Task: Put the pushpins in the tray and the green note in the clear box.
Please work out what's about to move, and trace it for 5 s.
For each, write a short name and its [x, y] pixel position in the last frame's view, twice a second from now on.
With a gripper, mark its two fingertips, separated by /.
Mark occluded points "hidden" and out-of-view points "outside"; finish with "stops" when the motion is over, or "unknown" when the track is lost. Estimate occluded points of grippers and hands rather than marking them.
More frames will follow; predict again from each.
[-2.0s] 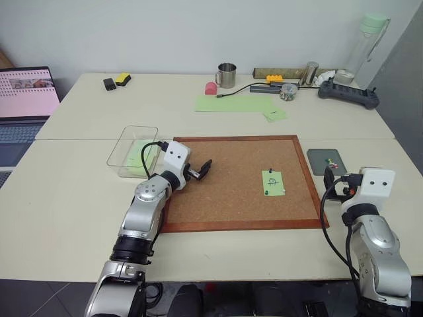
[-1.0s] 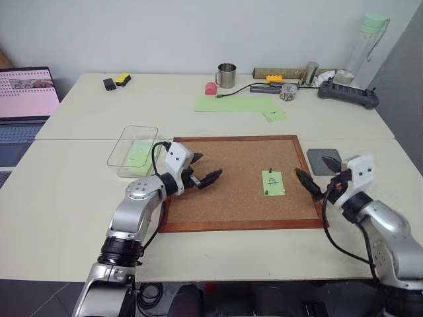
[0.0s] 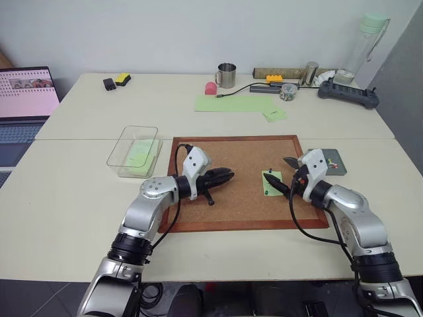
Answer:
blue pushpin: [270, 170] [270, 170] [270, 170] hidden hidden hidden hidden hidden [320, 156] stops
left gripper: [235, 174]/[231, 170] [231, 184]/[231, 182] stops
right gripper: [263, 173]/[284, 158] [259, 173]/[278, 159] [259, 172]/[276, 162] [265, 168]/[268, 165] [266, 159]/[268, 157] [295, 150]/[297, 148] [324, 152]/[327, 150] [310, 147]/[328, 142] [272, 189]/[283, 177] [271, 191]/[277, 184] [279, 180]/[281, 177]

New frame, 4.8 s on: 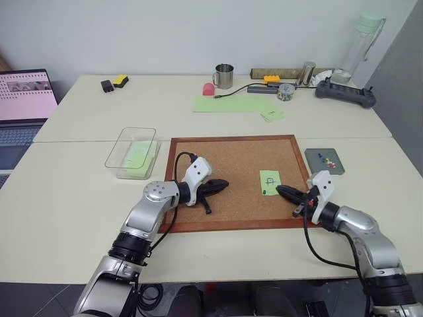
green note with marking: [271, 183] [268, 182] [268, 182] [268, 182] [268, 182] [268, 182] [269, 172] [269, 162] [267, 155] [251, 153] [250, 151]
left gripper: [229, 184]/[228, 182] [229, 185]/[227, 183] [228, 186]/[227, 184] [228, 186]/[226, 184] [228, 186]/[226, 184] [227, 186]/[226, 184] [234, 175]/[229, 172] [241, 163]/[233, 160] [248, 151]/[239, 149] [258, 155]/[249, 153] [256, 152]/[251, 150]
right gripper: [276, 188]/[278, 186] [284, 166]/[286, 164] [318, 157]/[321, 155] [294, 169]/[299, 164] [271, 182]/[278, 174] [253, 191]/[259, 184] [255, 183]/[259, 178] [256, 175]/[259, 171] [255, 170]/[257, 167] [237, 170]/[239, 167] [236, 169]/[238, 166]

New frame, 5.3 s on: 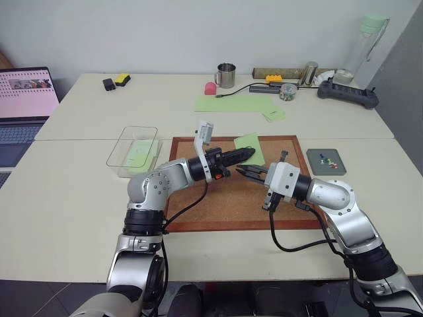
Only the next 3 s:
green pushpin: hidden [250, 159] hidden hidden [324, 159] hidden hidden
green note with marking: [249, 150] [239, 157] [267, 163] [265, 169] [238, 141] [187, 133] [141, 147]
left gripper: [255, 151]/[253, 149] [245, 155]/[243, 154] [274, 163]/[272, 161] [273, 170]/[271, 168] [245, 141]/[243, 140] [191, 128]/[189, 126] [143, 136]/[141, 133]
right gripper: [236, 169]/[237, 166] [244, 159]/[246, 157] [326, 153]/[328, 151] [321, 152]/[326, 150] [301, 150]/[315, 141] [275, 152]/[293, 135] [256, 157]/[272, 135]

